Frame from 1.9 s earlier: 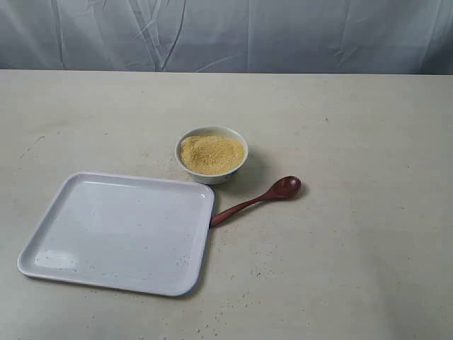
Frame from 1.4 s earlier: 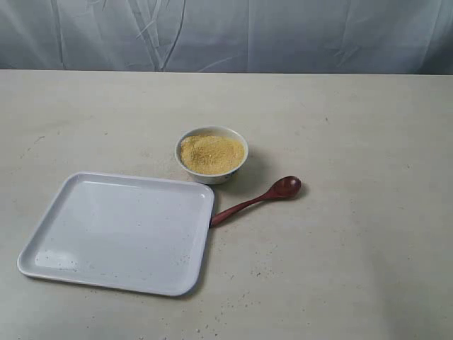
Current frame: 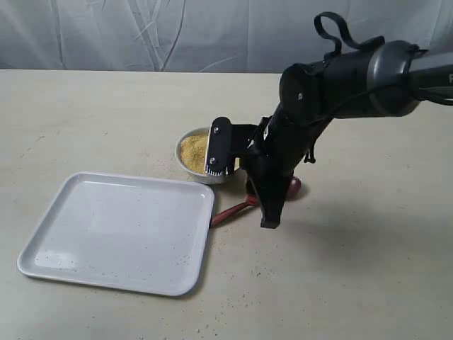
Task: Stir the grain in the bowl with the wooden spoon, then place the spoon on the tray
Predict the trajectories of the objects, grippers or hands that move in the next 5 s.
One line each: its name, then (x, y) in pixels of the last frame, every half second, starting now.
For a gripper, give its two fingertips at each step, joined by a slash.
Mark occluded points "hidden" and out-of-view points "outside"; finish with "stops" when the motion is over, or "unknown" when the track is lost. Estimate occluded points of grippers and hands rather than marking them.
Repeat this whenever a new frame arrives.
dark wooden spoon: (260, 199) (260, 199) (260, 199) (260, 176) (226, 99) (220, 127) (221, 134) (220, 134) (219, 137) (218, 132) (222, 100)
white rectangular tray: (119, 232) (119, 232) (119, 232) (108, 229) stops
robot's right gripper: (249, 203)/(249, 185) (246, 207)/(245, 190) (245, 208)/(244, 191) (243, 183)/(243, 177) (217, 73)/(223, 71) (223, 110)/(230, 112) (212, 108)/(237, 118) (244, 83)/(261, 96) (225, 102)/(240, 116) (214, 106)/(216, 108) (212, 66)/(214, 69)

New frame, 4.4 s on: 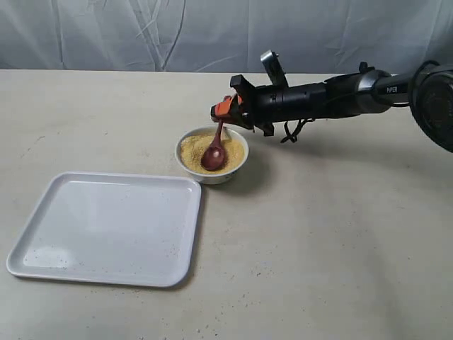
dark wooden spoon: (218, 139) (219, 103) (236, 86) (216, 75) (263, 75) (228, 87) (228, 89) (227, 103) (205, 119) (192, 118) (191, 108)
robot's right gripper: (214, 111)/(219, 117) (210, 78)/(211, 81) (223, 52)/(227, 53) (197, 37)/(201, 37) (235, 41)/(240, 41) (220, 30)/(224, 33) (250, 46)/(253, 48) (218, 74)/(222, 73) (193, 90)/(196, 89) (177, 60)/(181, 59) (178, 101)/(182, 99)

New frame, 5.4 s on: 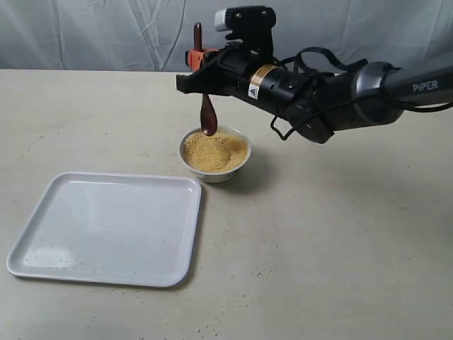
dark wooden spoon: (205, 88) (219, 100) (204, 116) (197, 111) (205, 101) (213, 91) (210, 88) (163, 173) (128, 236) stops
robot's right gripper: (191, 56)/(196, 55) (208, 84)/(212, 83) (192, 73)/(196, 71) (196, 88)/(200, 86) (212, 86)/(216, 85) (197, 71)/(201, 69) (189, 67)/(193, 64) (90, 197)/(94, 194) (83, 217)/(109, 196) (159, 175)/(161, 173) (332, 147)/(332, 147)

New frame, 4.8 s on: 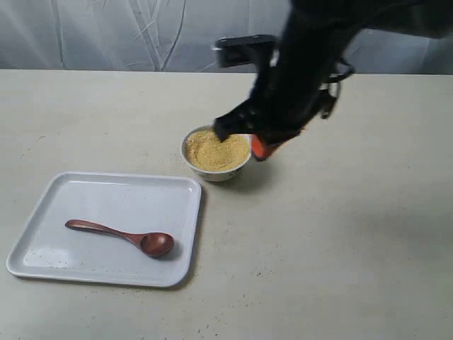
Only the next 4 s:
robot's right gripper: (244, 155)/(245, 155) (425, 156)/(426, 155) outside outside outside outside outside stops

